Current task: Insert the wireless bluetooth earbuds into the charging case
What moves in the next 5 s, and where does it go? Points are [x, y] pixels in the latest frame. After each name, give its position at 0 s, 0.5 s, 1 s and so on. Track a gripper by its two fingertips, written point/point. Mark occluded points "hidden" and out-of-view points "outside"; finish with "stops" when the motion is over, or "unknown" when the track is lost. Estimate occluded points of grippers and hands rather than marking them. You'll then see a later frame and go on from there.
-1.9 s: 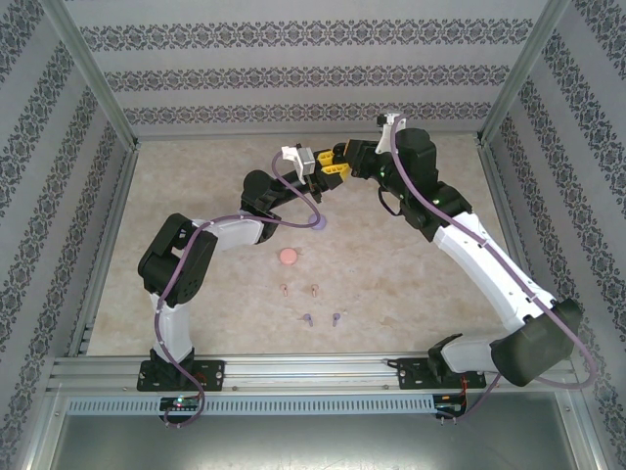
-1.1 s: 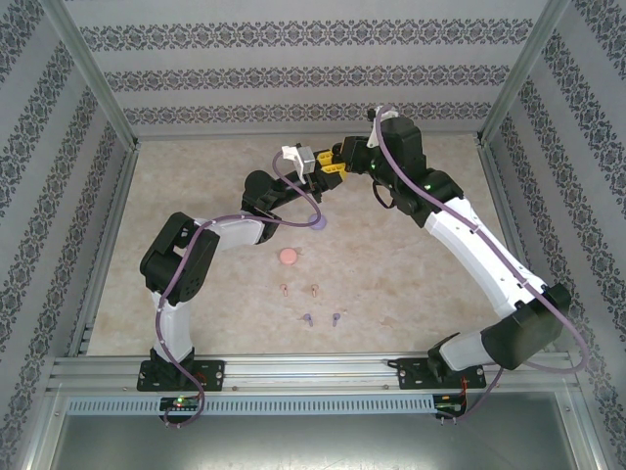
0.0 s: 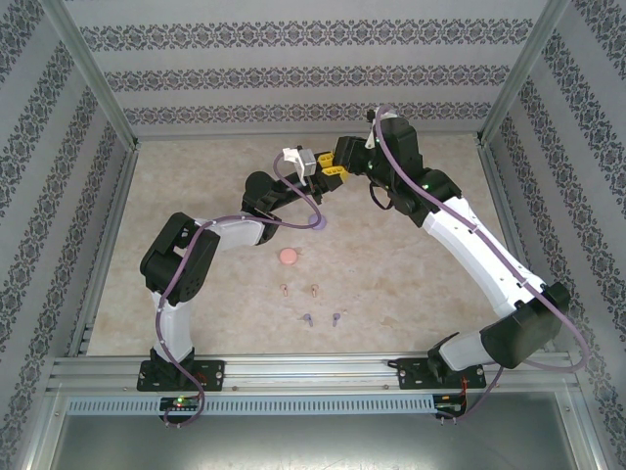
robot's right gripper: [340, 145]/[354, 148] [334, 149]/[358, 154] [379, 144]/[386, 147] [365, 160]/[365, 160] [363, 151]/[363, 151] [361, 160]/[361, 161] [356, 151]/[373, 157] [355, 150]/[368, 154] [363, 155]/[378, 160] [355, 153]/[370, 158] [346, 151]/[360, 156]

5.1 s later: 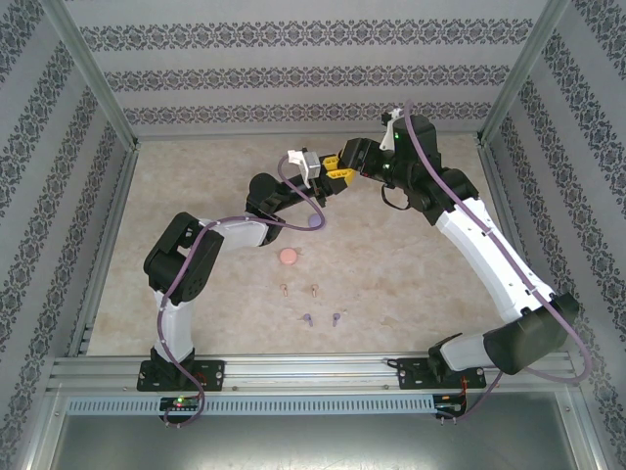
black charging case: [347, 160] [347, 160] [349, 161] [350, 163] [352, 166] [360, 176] [380, 203] [382, 218] hidden hidden hidden
robot's left gripper: [351, 163]/[353, 168] [351, 163]/[354, 168] [351, 163]/[354, 168] [352, 165]/[354, 171] [354, 170]/[356, 176] [358, 169]/[360, 174] [384, 212]/[386, 212] [381, 225]/[385, 223] [379, 226]/[389, 221] [356, 232]/[376, 226] [340, 232]/[363, 230]
robot's right gripper: [346, 150]/[360, 156] [346, 147]/[365, 154] [337, 150]/[354, 155] [373, 132]/[374, 133] [348, 146]/[349, 146] [403, 166]/[403, 167] [409, 200]/[413, 202] [407, 196]/[416, 203] [405, 193]/[423, 206] [408, 193]/[429, 208] [408, 193]/[429, 208]

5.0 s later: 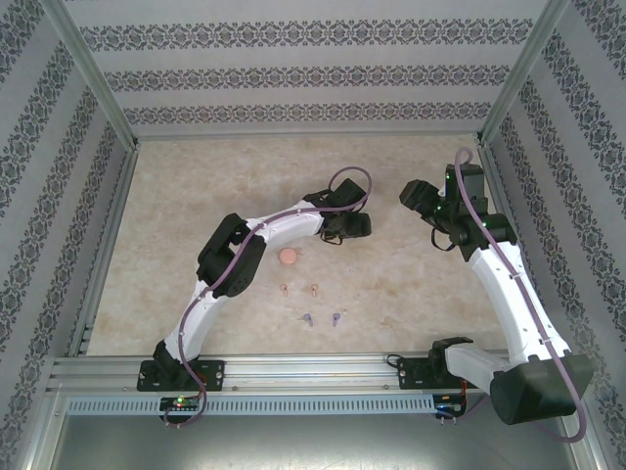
purple charging case: hidden [317, 221] [317, 221] [317, 221] [317, 221] [316, 221] [315, 221] [313, 221] [320, 209] [335, 188] [340, 179]
robot's left gripper: [339, 232]/[363, 230] [322, 183]/[356, 182] [251, 179]/[285, 170] [214, 195]/[240, 174] [224, 186]/[244, 164] [227, 185]/[247, 163] [230, 188]/[250, 167] [234, 192]/[253, 171] [238, 196]/[257, 176] [276, 200]/[290, 188] [320, 186]/[328, 182]
robot's right gripper: [408, 193]/[429, 208] [409, 192]/[430, 206] [351, 214]/[374, 224] [314, 202]/[335, 214] [306, 208]/[327, 217] [308, 216]/[328, 225] [309, 216]/[326, 225] [309, 217]/[323, 223] [308, 216]/[322, 221] [342, 174]/[352, 184] [337, 168]/[345, 181]

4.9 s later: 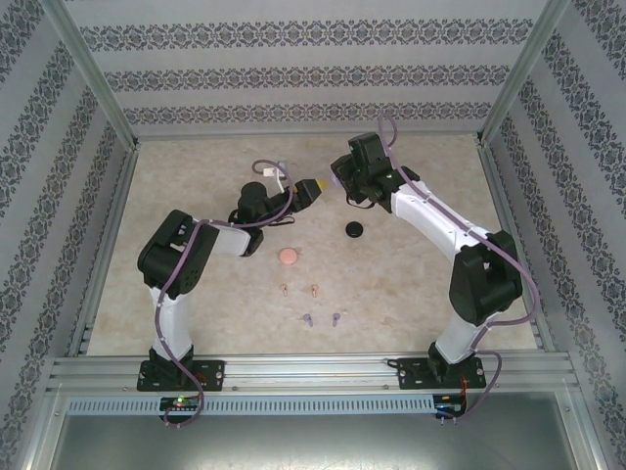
purple charging case: [340, 179] [340, 178] hidden hidden [326, 174] [327, 180] [327, 181] [321, 180] [302, 176] [287, 164] [263, 142]
robot's left gripper: [314, 189]/[323, 184] [329, 182]/[335, 179] [335, 179]/[338, 178] [337, 178]/[339, 177] [325, 178]/[327, 178] [326, 184]/[327, 184] [326, 188]/[328, 188] [324, 185]/[326, 185] [303, 181]/[306, 183] [286, 168]/[289, 170] [256, 144]/[260, 145]
robot's right gripper: [338, 170]/[346, 182] [336, 168]/[343, 181] [334, 168]/[341, 181] [333, 161]/[343, 183] [361, 147]/[377, 161] [330, 188]/[346, 190] [346, 189]/[358, 194] [350, 204]/[364, 210] [348, 270]/[366, 276] [321, 281]/[339, 283] [299, 307]/[313, 302]

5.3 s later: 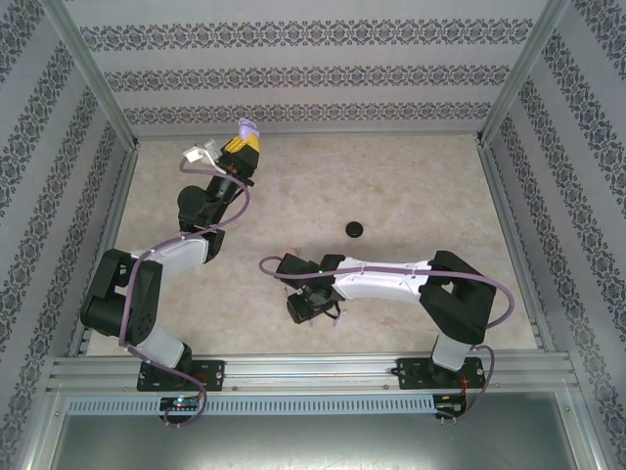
purple charging case: [248, 129] [247, 128] [247, 128] [247, 128] [249, 128] [260, 127] [300, 135] [306, 139] [301, 140] [295, 141] [310, 138]
purple earbud: [308, 319] [308, 319] [308, 319] hidden hidden hidden hidden hidden hidden [346, 277] [346, 277]
robot's left gripper: [249, 135]/[252, 136] [248, 134]/[251, 135] [248, 134]/[251, 135] [248, 134]/[251, 135] [248, 134]/[251, 135] [260, 133]/[263, 135] [299, 140]/[302, 143] [306, 145]/[308, 148] [294, 142]/[297, 143] [293, 146]/[296, 148] [308, 142]/[310, 144]
robot's right gripper: [299, 314]/[313, 307] [301, 317]/[313, 310] [301, 320]/[313, 313] [303, 319]/[313, 314] [305, 317]/[311, 314] [320, 270]/[326, 268] [364, 173]/[370, 173] [356, 199]/[362, 200] [344, 270]/[348, 269] [335, 275]/[355, 273] [346, 183]/[362, 185]

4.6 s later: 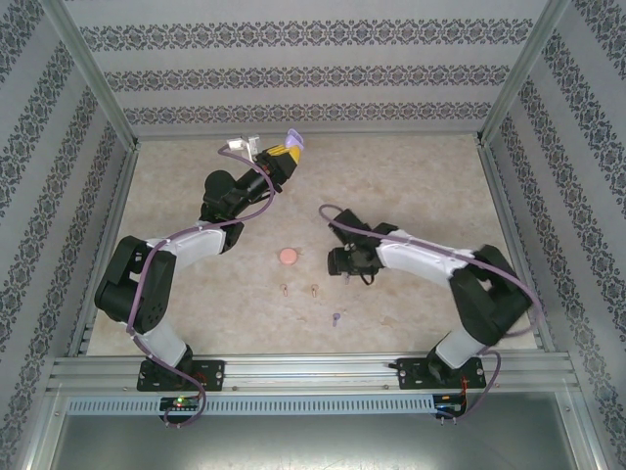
purple charging case: [294, 141] [314, 137] [323, 152] [326, 154] [328, 154] [331, 154] [336, 152] [341, 150] [337, 158] [329, 173] [321, 189]
robot's left gripper: [294, 147]/[296, 148] [313, 142]/[315, 144] [322, 156]/[323, 158] [326, 158]/[326, 159] [328, 159]/[329, 160] [331, 160]/[332, 161] [333, 159]/[334, 160] [336, 162]/[339, 164] [316, 151]/[322, 154] [313, 186]/[318, 190] [314, 193]/[317, 196]
robot's right gripper: [337, 267]/[359, 267] [345, 175]/[358, 177] [341, 163]/[350, 163] [338, 159]/[345, 159] [336, 157]/[342, 157] [338, 157]/[341, 157] [341, 157]/[341, 157] [345, 155]/[345, 155] [352, 158]/[352, 158] [338, 184]/[339, 184] [327, 191]/[327, 191]

